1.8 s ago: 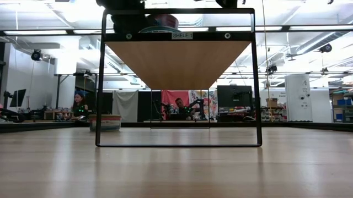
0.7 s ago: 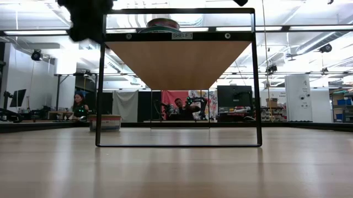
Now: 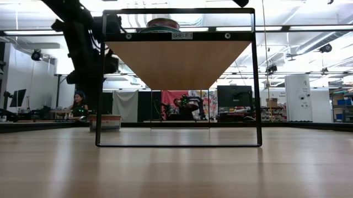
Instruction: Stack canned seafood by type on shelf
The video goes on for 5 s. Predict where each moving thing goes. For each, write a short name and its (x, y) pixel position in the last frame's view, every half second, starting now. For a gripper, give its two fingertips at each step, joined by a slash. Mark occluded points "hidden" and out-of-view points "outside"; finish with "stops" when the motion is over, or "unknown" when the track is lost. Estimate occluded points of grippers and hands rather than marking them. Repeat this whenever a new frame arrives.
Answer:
red-rimmed seafood can: (105, 123) (105, 123) (105, 123) (100, 120) (96, 117) (94, 115) (96, 115) (97, 115) (97, 115) (96, 115) (93, 97)
robot's left gripper: (99, 105)/(99, 105) (93, 115)/(93, 115) (106, 105)/(106, 105) (99, 118)/(99, 118) (72, 116)/(72, 116) (73, 94)/(73, 94) (87, 87)/(92, 85) (86, 93)/(110, 93) (83, 102)/(107, 103) (89, 107)/(106, 108) (81, 101)/(92, 102)

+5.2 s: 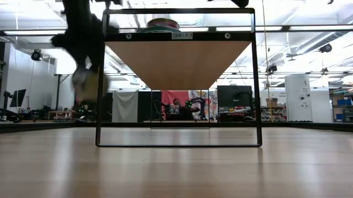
red-rimmed seafood can: (90, 86) (106, 31) hidden hidden hidden hidden hidden (204, 7) (201, 19) stops
robot's left gripper: (83, 77)/(92, 77) outside outside outside outside outside outside outside outside outside outside
robot's right gripper: (208, 7)/(208, 7) outside outside outside outside outside outside (209, 15)/(208, 9) (205, 32)/(204, 27) (204, 34)/(203, 29) (203, 35)/(202, 30)

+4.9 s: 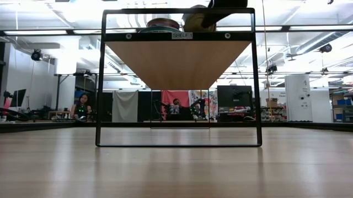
red-rimmed seafood can: (199, 21) (199, 20) (199, 20) (199, 21) (199, 23) (199, 27) stops
robot's right gripper: (203, 34)/(202, 30) (202, 34)/(202, 32) (201, 34)/(203, 32) (200, 33)/(203, 33) (199, 34)/(204, 34) (200, 16)/(206, 24) outside outside outside outside outside

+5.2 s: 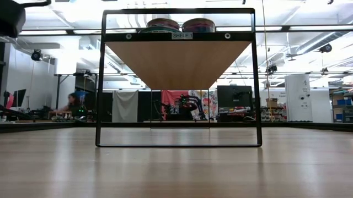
green and white tuna can: hidden hidden hidden hidden (3, 149) (4, 149) (4, 149) (4, 149) (12, 152) (34, 155) (47, 157)
robot's right gripper: outside outside/(270, 6) outside/(270, 3) outside outside outside (348, 6)/(348, 8) (279, 94)/(280, 96) (226, 118)/(226, 120) (220, 123)/(221, 125) (216, 120)/(217, 121)

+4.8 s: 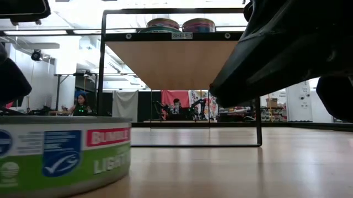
green and white tuna can: (46, 157) (49, 157) (50, 157) (52, 157) (50, 157) (45, 159) (28, 161) (14, 158) (12, 156) (17, 157) (23, 144)
robot's left gripper: outside outside (9, 106)/(9, 106) (6, 130)/(6, 130) outside outside outside outside outside outside outside
robot's right gripper: (218, 123)/(219, 124) (209, 110)/(209, 111) (181, 106)/(203, 136) (124, 115)/(193, 191) (116, 113)/(187, 189) (97, 104)/(168, 180) (92, 108)/(167, 186) (94, 115)/(173, 194) (93, 114)/(173, 194) (93, 121)/(168, 197) (69, 105)/(152, 196)

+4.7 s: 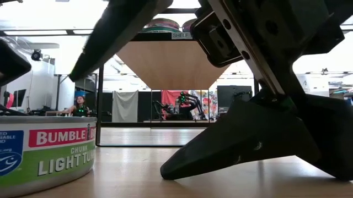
green and white tuna can: (20, 157) (25, 136) (30, 116) (38, 104) (55, 129) (59, 146) (50, 147) (47, 133) (41, 113) (35, 113) (35, 114)
robot's left gripper: outside outside outside outside outside (31, 125)/(31, 125) outside outside outside outside outside
robot's right gripper: (87, 115)/(165, 197) (66, 108)/(148, 195) (65, 103)/(144, 189) (52, 88)/(126, 171) (54, 101)/(125, 175) (58, 104)/(126, 175) (57, 100)/(131, 178) (57, 99)/(130, 177) (56, 103)/(132, 178) (149, 72)/(207, 134) (214, 2)/(237, 50)

